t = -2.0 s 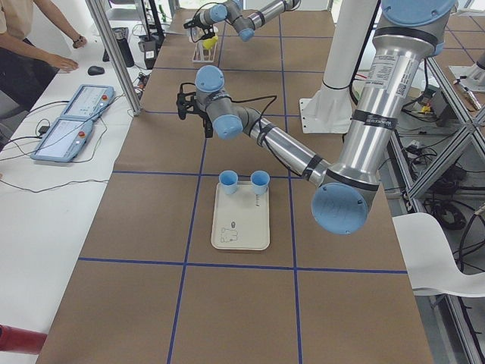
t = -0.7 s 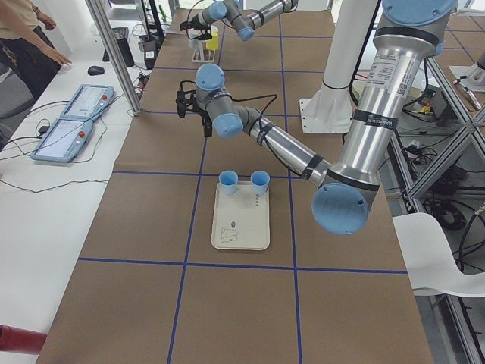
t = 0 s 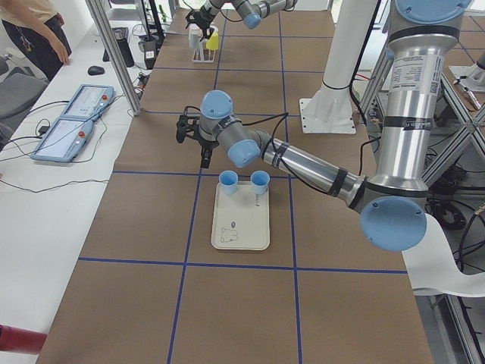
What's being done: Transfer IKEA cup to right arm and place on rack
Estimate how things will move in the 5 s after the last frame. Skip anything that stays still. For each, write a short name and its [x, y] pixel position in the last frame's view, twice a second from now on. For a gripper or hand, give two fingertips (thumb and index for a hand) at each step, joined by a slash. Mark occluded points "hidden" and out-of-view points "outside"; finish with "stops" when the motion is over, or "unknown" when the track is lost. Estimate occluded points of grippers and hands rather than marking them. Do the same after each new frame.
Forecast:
light blue cup: [228, 182] [228, 182] [228, 182] [228, 182] [228, 181] [225, 179] [219, 176] [207, 147] [203, 105] hidden hidden
hand on the left: [67, 55]/[68, 63] [70, 53]/[71, 61] [72, 51]/[74, 58] [73, 50]/[75, 57] [73, 49]/[75, 56] [73, 46]/[74, 54] [73, 41]/[73, 49] [66, 45]/[65, 52] [59, 52]/[60, 59] [55, 59]/[56, 66] [52, 65]/[53, 71]
hand on the right: [60, 21]/[63, 25] outside outside outside outside outside outside outside [62, 33]/[64, 38] outside outside
robot's left gripper: [204, 164]/[207, 142] [214, 199]/[217, 178] [227, 195]/[228, 176] [229, 192]/[229, 176] [229, 190]/[229, 183] [231, 184]/[231, 184] [223, 181]/[223, 180] [210, 152]/[210, 152] [207, 109]/[207, 108] [211, 76]/[211, 76] [221, 64]/[221, 64]
robot's right gripper: [201, 41]/[188, 30] [209, 50]/[199, 38] [217, 56]/[207, 46] [218, 56]/[208, 47] [218, 56]/[208, 47] [217, 56]/[207, 47] [218, 57]/[208, 48] [220, 61]/[209, 52] [220, 64]/[207, 55] [222, 72]/[206, 64] [226, 75]/[209, 66]

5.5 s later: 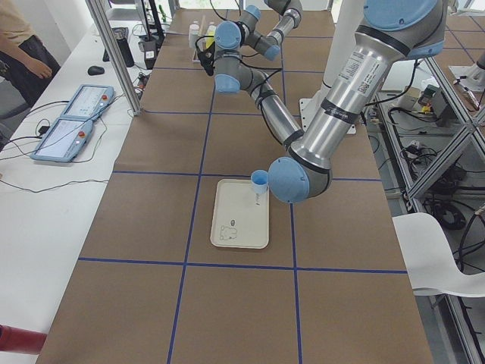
light blue cup: hidden hidden hidden hidden hidden hidden [199, 36] [200, 25] [204, 10] [211, 5] [215, 4]
robot's left gripper: [226, 65]/[226, 64] [226, 64]/[226, 63] [226, 64]/[225, 63] [225, 64]/[225, 63] [226, 65]/[224, 60] [226, 71]/[217, 51] [221, 96]/[215, 75] [219, 110]/[214, 90] stops
robot's right gripper: [226, 73]/[210, 63] [227, 71]/[211, 61] [229, 70]/[212, 59] [228, 70]/[213, 59] [227, 71]/[214, 62] [223, 71]/[211, 63] [210, 58]/[200, 49] [205, 31]/[195, 22] [210, 10]/[201, 5] outside outside

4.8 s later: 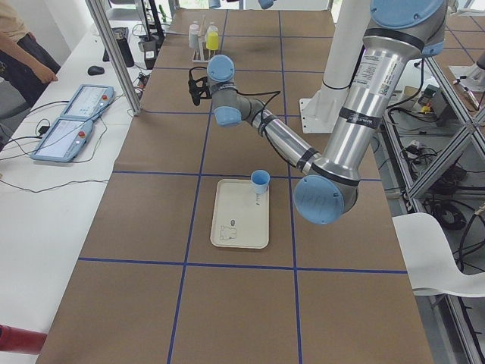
light blue cup: [214, 2] [215, 6] [215, 12] [213, 18] [213, 21] [213, 24] stops
hand on the left: [55, 76]/[55, 82] [55, 58]/[55, 64] [58, 41]/[59, 47] [68, 23]/[71, 30] outside outside outside outside outside outside outside
robot's left gripper: [219, 111]/[214, 90] [219, 111]/[214, 91] [219, 112]/[214, 91] [219, 112]/[214, 91] [219, 112]/[214, 91] [219, 112]/[214, 91] [217, 115]/[212, 94] [212, 149]/[211, 127] [218, 182]/[220, 160] [235, 190]/[237, 169] [248, 191]/[250, 171]
robot's right gripper: outside outside/[209, 2] [216, 3]/[210, 6] [214, 7]/[207, 10] [213, 8]/[206, 12] [215, 8]/[205, 13] [212, 10]/[202, 13] [215, 23]/[204, 18] [221, 36]/[210, 24] [225, 45]/[216, 36] [228, 48]/[219, 39]

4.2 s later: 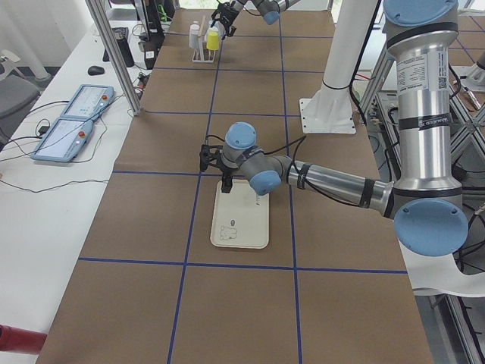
light blue cup: hidden hidden hidden [259, 181] [258, 180] [253, 177] [236, 163] [226, 122] [216, 81] hidden hidden
robot's left gripper: [224, 188]/[225, 166] [242, 190]/[243, 169] [251, 192]/[252, 173] [256, 191]/[257, 179] [258, 187]/[258, 183] [254, 183]/[254, 183] [236, 168]/[236, 167] [220, 122]/[220, 121] [216, 86]/[216, 86] [224, 66]/[224, 66] [228, 62]/[228, 62]
robot's right gripper: [223, 40]/[212, 28] [227, 48]/[218, 39] [229, 48]/[219, 39] [229, 49]/[219, 39] [229, 50]/[219, 40] [229, 50]/[219, 41] [228, 53]/[218, 44] [222, 61]/[211, 53] [221, 63]/[208, 56] [230, 68]/[215, 59] [236, 71]/[220, 61]

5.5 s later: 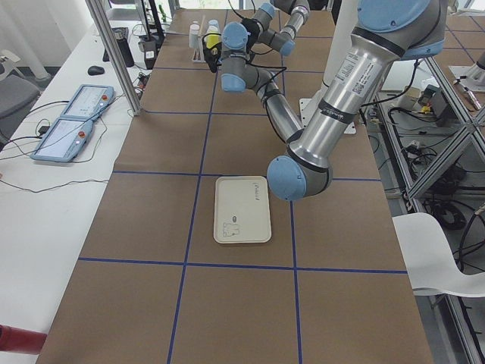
light blue cup: hidden hidden hidden hidden hidden hidden hidden [207, 36] [204, 25] [201, 11] [198, 5]
robot's left gripper: [230, 63]/[229, 63] [230, 64]/[230, 63] [230, 62]/[230, 62] [230, 61]/[230, 60] [233, 67]/[228, 53] [231, 76]/[224, 55] [223, 105]/[219, 84] [222, 118]/[219, 97] stops
robot's right gripper: [238, 70]/[222, 58] [237, 69]/[222, 57] [236, 68]/[221, 56] [233, 68]/[222, 58] [231, 67]/[221, 58] [227, 68]/[217, 59] [219, 61]/[209, 51] [214, 46]/[204, 37] [208, 20]/[199, 15] [204, 2]/[196, 2] outside

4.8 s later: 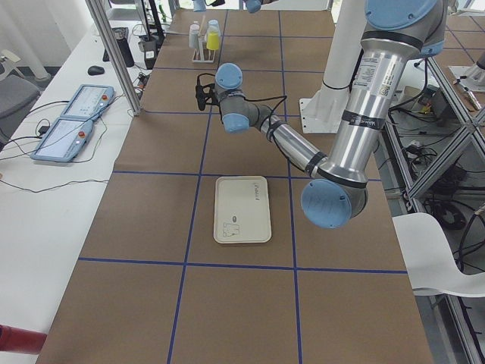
light blue cup: [199, 4] [196, 6] [193, 8] [192, 11] [193, 14] [194, 17] [194, 21] [195, 25] stops
robot's right gripper: outside outside outside/[184, 2] [193, 4]/[186, 7] [194, 7]/[188, 11] [194, 8]/[188, 12] [195, 9]/[188, 13] [195, 9]/[188, 13] [194, 8]/[185, 12] [198, 12]/[187, 9] [208, 18]/[197, 7]

